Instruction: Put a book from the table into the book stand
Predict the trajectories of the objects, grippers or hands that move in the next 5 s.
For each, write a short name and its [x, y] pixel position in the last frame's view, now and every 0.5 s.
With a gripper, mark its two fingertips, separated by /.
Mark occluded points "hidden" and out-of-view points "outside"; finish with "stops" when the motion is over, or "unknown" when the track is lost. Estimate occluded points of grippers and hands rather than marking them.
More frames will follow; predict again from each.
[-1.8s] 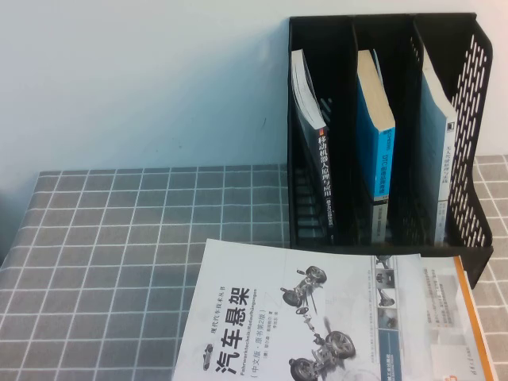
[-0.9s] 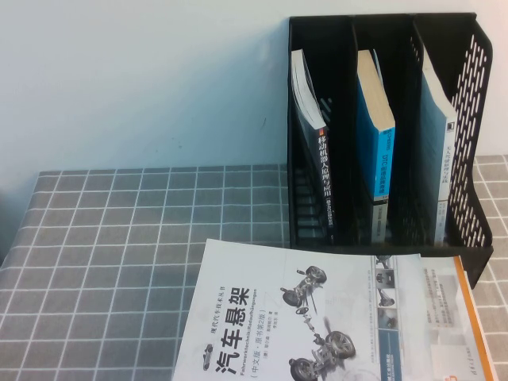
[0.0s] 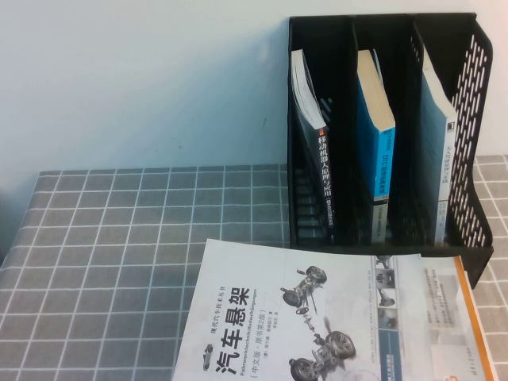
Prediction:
white book with car suspension cover: [308, 324] [308, 324] [308, 324] [308, 324] [308, 324] [308, 324] [308, 324] [308, 324] [308, 323] [297, 298] [277, 208]
robot's left gripper: outside outside outside [168, 263]/[168, 263] [241, 261]/[254, 242] [181, 255]/[197, 237] [182, 294]/[200, 274] [199, 286]/[212, 262] [226, 293]/[234, 280] [225, 268]/[228, 263] [194, 132]/[198, 125]
robot's right gripper: outside outside outside [502, 291]/[502, 291] [455, 304]/[455, 304] [449, 315]/[449, 315] [446, 308]/[446, 308] [446, 308]/[446, 308] [446, 308]/[446, 308] [443, 304]/[443, 304] [477, 292]/[477, 292]

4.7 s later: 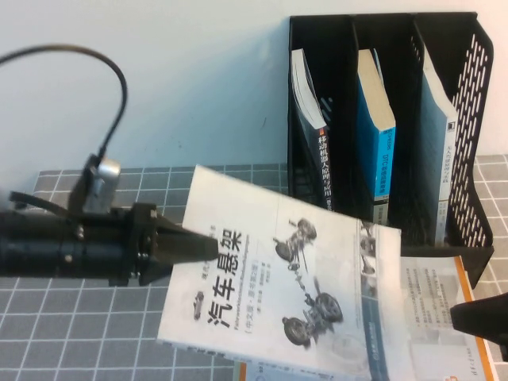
white book with car suspension cover: [290, 282] [268, 159] [246, 36] [281, 46] [280, 44] [379, 62] [411, 83] [418, 103] [429, 120] [440, 126] [437, 104]
thin pale grey book: [437, 144] [437, 144] [437, 144] [437, 144] [437, 144] [437, 144] [431, 146] [425, 147] [425, 148] [429, 147] [429, 146]
robot's left gripper: [218, 220]/[221, 215] [167, 34]/[171, 25] outside outside outside outside outside outside [434, 10]/[447, 1] [450, 22]/[464, 14] outside
robot's right gripper: [460, 296]/[460, 296] [480, 291]/[480, 291] [478, 298]/[478, 298] [479, 315]/[479, 315] [480, 317]/[480, 317] outside outside outside outside [499, 157]/[499, 157] [503, 138]/[503, 138]

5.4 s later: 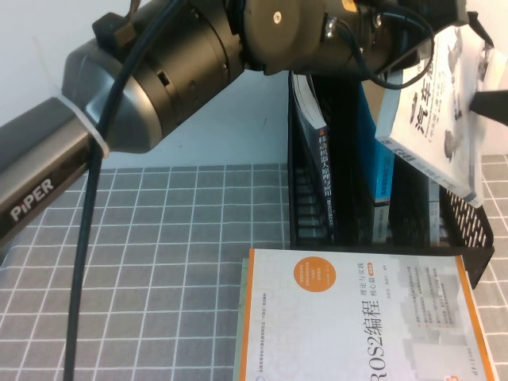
white book with car suspension cover: [439, 91] [436, 103] [432, 116] [427, 113] [426, 100] [425, 122] [446, 137] stops
robot's left gripper: outside outside [472, 6]/outside outside outside [431, 14]/[443, 7] [422, 1]/outside outside outside [175, 164]/[176, 164] [130, 208]/[130, 208]
robot's right gripper: [486, 82]/[486, 82] [462, 95]/[462, 95] [474, 70]/[474, 70] [460, 105]/[460, 105] [478, 76]/[478, 76] outside outside [421, 238]/[421, 238] outside outside outside

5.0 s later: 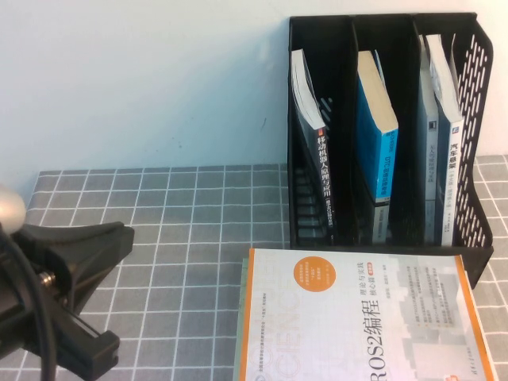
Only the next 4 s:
robot's left gripper: [130, 208]/[130, 208] [130, 208]/[130, 208] [111, 284]/[111, 285] outside outside stops

